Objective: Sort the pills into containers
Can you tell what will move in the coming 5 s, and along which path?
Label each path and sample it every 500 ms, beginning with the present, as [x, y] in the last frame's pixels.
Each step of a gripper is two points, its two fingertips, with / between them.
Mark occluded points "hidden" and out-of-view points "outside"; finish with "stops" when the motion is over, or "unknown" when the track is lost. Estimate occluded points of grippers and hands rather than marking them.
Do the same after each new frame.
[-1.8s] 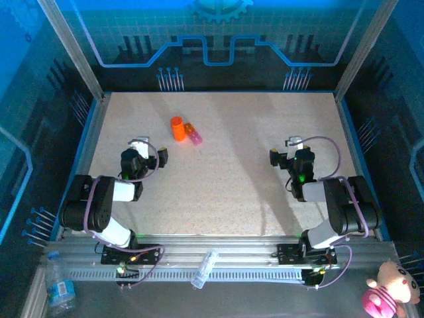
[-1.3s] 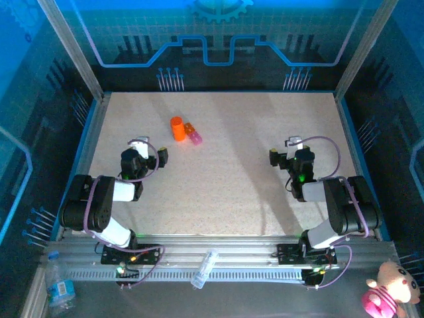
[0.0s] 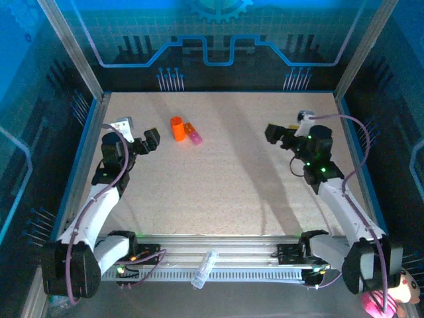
orange and pink pill organizer: [193, 134] [193, 134] [193, 134] [193, 134] [193, 134] [192, 134] [198, 137] [205, 142] [212, 149] [225, 166] [237, 184]
robot's left gripper: [131, 134]/[153, 130] [137, 140]/[157, 135] [138, 140]/[159, 134] [139, 141]/[159, 135] [139, 142]/[159, 136] [139, 143]/[159, 137] [139, 143]/[159, 137] [139, 144]/[159, 137] [140, 144]/[160, 137] [148, 145]/[165, 136] [164, 150]/[181, 143]
robot's right gripper: [269, 125]/[289, 127] [212, 135]/[230, 130] [194, 137]/[209, 130] [191, 140]/[205, 132] [191, 143]/[205, 135] [191, 143]/[204, 135] [189, 144]/[199, 137] [199, 147]/[205, 142] [217, 156]/[223, 152] [236, 184]/[243, 181] [236, 191]/[252, 184]

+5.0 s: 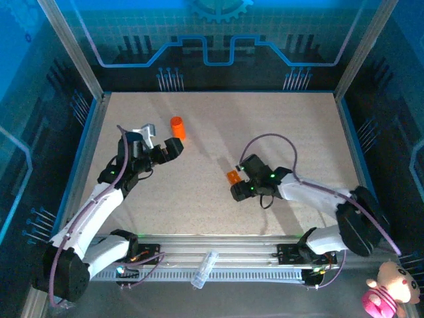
robot's left gripper: [164, 150]/[181, 143] [177, 160]/[195, 155] [193, 171]/[212, 167] [200, 169]/[218, 163] [210, 168]/[227, 161] [217, 172]/[234, 164] [221, 173]/[237, 163] [224, 177]/[240, 167] [227, 175]/[242, 164] [228, 173]/[243, 162] [232, 157]/[245, 146]
robot's right gripper: [236, 192]/[252, 185] [246, 170]/[269, 167] [245, 185]/[263, 182] [242, 190]/[258, 187] [242, 190]/[256, 186] [241, 185]/[256, 182] stops

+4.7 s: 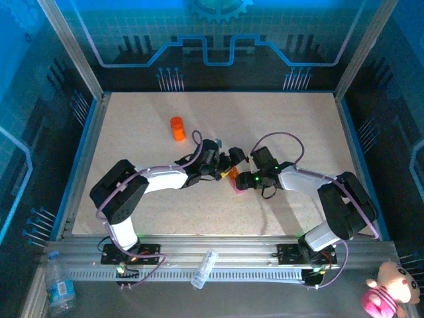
orange and pink pill organizer: [236, 181] [236, 181] [236, 182] [236, 180] [232, 172] [227, 167] [224, 167] [223, 167] stops
robot's left gripper: [230, 170]/[244, 158] [227, 156]/[240, 146] [206, 158]/[220, 147] [199, 160]/[214, 150] [200, 161]/[213, 149] [209, 159]/[220, 146] [213, 157]/[223, 144] [215, 158]/[225, 145] [214, 158]/[225, 145] [209, 155]/[220, 142] [209, 156]/[221, 143]
robot's right gripper: [239, 183]/[254, 182] [240, 185]/[255, 182] [236, 184]/[250, 181] [233, 187]/[244, 183] [231, 180]/[238, 178] [225, 174]/[231, 172] [223, 174]/[229, 172] [221, 175]/[227, 173] [221, 175]/[227, 174] [219, 174]/[226, 172] [217, 173]/[223, 171]

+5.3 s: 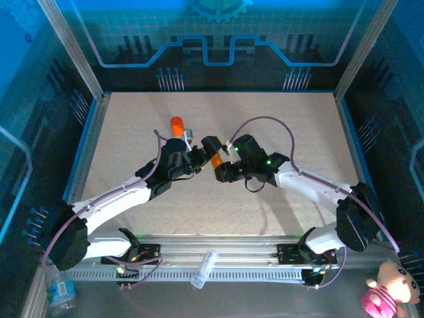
orange and pink pill organizer: [219, 166] [219, 171] [219, 175] [218, 180] [218, 182] [218, 184] [221, 180] [223, 176] stops
robot's left gripper: [210, 157]/[221, 144] [212, 158]/[223, 144] [193, 150]/[205, 136] [174, 164]/[189, 150] [179, 168]/[194, 156] [183, 165]/[198, 153] [184, 165]/[199, 153] [186, 166]/[201, 154] [188, 165]/[204, 155] [194, 157]/[215, 157] [195, 165]/[216, 173]
robot's right gripper: [217, 174]/[223, 173] [216, 175]/[222, 174] [219, 180]/[226, 178] [220, 188]/[225, 184] [214, 198]/[226, 185] [222, 197]/[238, 184] [233, 192]/[251, 182] [237, 183]/[255, 175] [237, 179]/[256, 172] [237, 168]/[256, 165] [229, 170]/[247, 168]

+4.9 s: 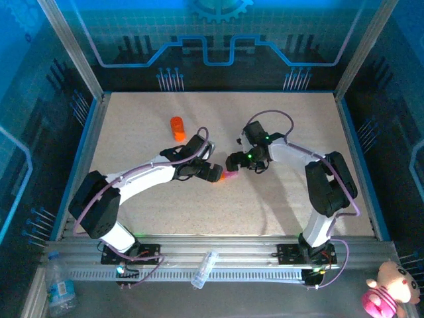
orange and pink pill organizer: [224, 176] [224, 176] [224, 176] [224, 176] [224, 176] [224, 175] [224, 175] [225, 175] [226, 174] [229, 172] [232, 170]
robot's left gripper: [196, 165]/[216, 173] [194, 166]/[215, 175] [195, 171]/[214, 182] [195, 167]/[214, 177] [189, 160]/[209, 169] [189, 162]/[209, 169] [193, 158]/[214, 160] [200, 174]/[219, 169] [209, 174]/[227, 169] [218, 165]/[236, 161] [212, 166]/[230, 163]
robot's right gripper: [230, 168]/[248, 167] [226, 172]/[244, 170] [226, 172]/[244, 170] [226, 172]/[244, 170] [226, 172]/[244, 170] [226, 172]/[244, 170] [226, 164]/[244, 162] [228, 165]/[244, 168] [235, 167]/[249, 171] [242, 167]/[256, 172] [238, 165]/[253, 170]

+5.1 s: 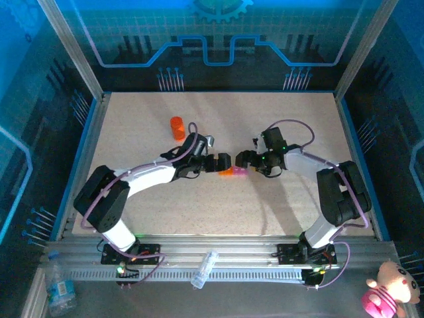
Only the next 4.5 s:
orange pill bottle: [178, 129] [178, 129] [178, 129] [178, 129] [177, 129] [177, 129] [177, 129] [199, 129] [221, 129] [234, 129]
robot's left gripper: [209, 165]/[228, 163] [182, 152]/[204, 150] [150, 150]/[172, 143] [133, 159]/[149, 144] [139, 160]/[154, 145] [140, 163]/[154, 147] [142, 162]/[155, 146] [148, 154]/[163, 142] [181, 138]/[198, 145] [213, 144]/[227, 163]
robot's right gripper: [237, 164]/[252, 169] [237, 155]/[258, 157] [218, 138]/[239, 137] [182, 130]/[200, 125] [170, 127]/[186, 118] [171, 131]/[184, 124] [171, 130]/[180, 126] [181, 116]/[190, 113] [213, 108]/[223, 105] [232, 139]/[240, 136]

